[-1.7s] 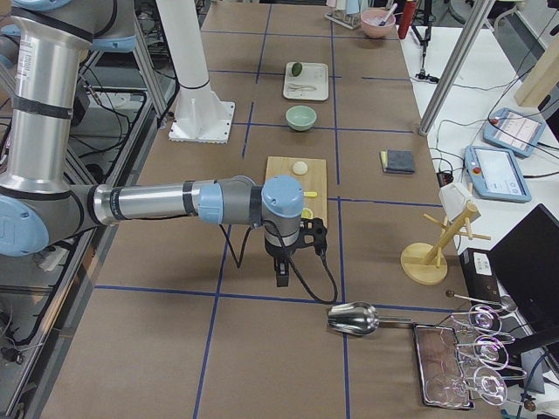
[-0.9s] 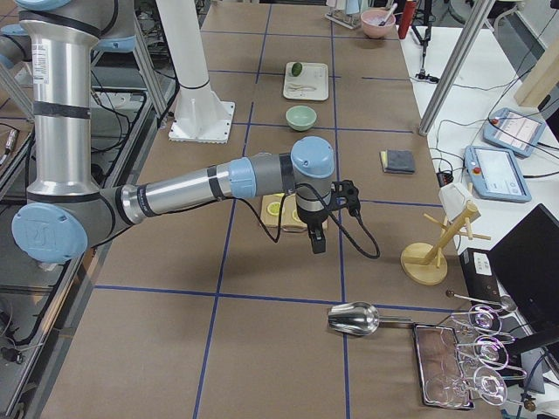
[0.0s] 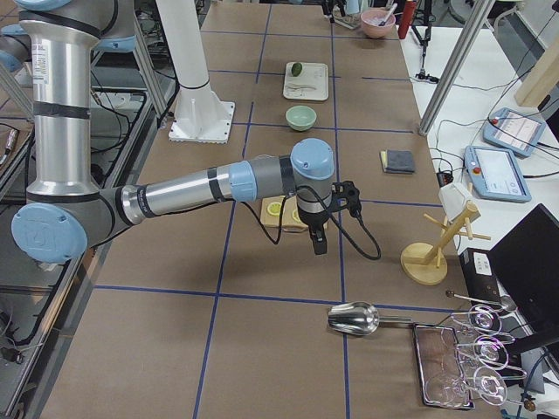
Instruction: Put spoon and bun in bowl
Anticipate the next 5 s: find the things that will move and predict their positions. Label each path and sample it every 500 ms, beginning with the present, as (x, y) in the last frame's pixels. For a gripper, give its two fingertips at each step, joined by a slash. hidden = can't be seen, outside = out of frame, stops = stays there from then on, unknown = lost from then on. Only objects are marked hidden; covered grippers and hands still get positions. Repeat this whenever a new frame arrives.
white spoon: (301, 87) (301, 87) (301, 87) (301, 87) (301, 87) (301, 87) (302, 87) (303, 87) (304, 89) (305, 99) (306, 108)
robot's left gripper: (341, 15)/(331, 21) (333, 41)/(326, 49) (321, 65)/(319, 74) (310, 78)/(309, 86) (309, 81)/(308, 89) (307, 83)/(307, 90) (307, 85)/(307, 89) (307, 86)/(307, 88) (312, 87)/(313, 89) (319, 95)/(321, 97) (314, 107)/(316, 109)

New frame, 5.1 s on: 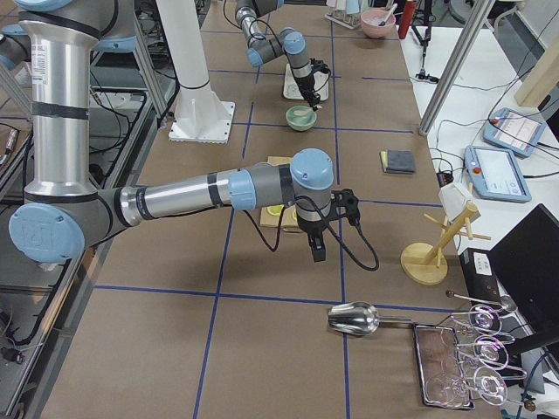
robot's left gripper: (313, 108)/(315, 110) (310, 109)/(313, 111) (309, 106)/(312, 110) (311, 78)/(311, 88) (330, 37)/(325, 48) (336, 2)/(330, 11) outside/(310, 0) stops
robot's right gripper: (311, 228)/(317, 257) (311, 228)/(317, 257) (310, 228)/(317, 257) (313, 219)/(321, 247) (313, 197)/(324, 223) (315, 170)/(323, 193) (310, 156)/(316, 177) (302, 157)/(307, 174) (303, 154)/(308, 169) (299, 158)/(304, 172) (298, 162)/(301, 172)

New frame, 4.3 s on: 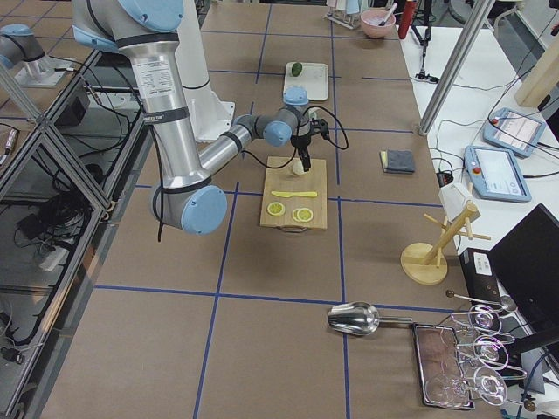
white bun: (300, 168) (300, 168) (301, 159) (302, 146) (300, 120) stops
robot's right gripper: (301, 156)/(306, 171) (297, 159)/(302, 173) (299, 164)/(300, 167) (301, 143)/(302, 144) (300, 112)/(300, 113) (298, 117)/(298, 118) (298, 113)/(298, 118) (311, 108)/(312, 121) (332, 128)/(338, 145) (338, 185)/(349, 205) (311, 237)/(316, 262)

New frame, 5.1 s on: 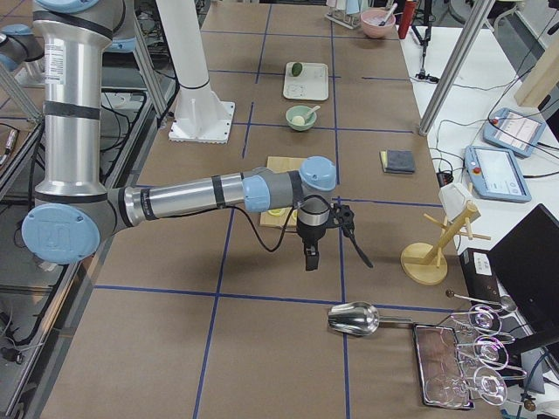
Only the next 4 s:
robot's right gripper: (304, 245)/(307, 271) (293, 256)/(293, 283) stops

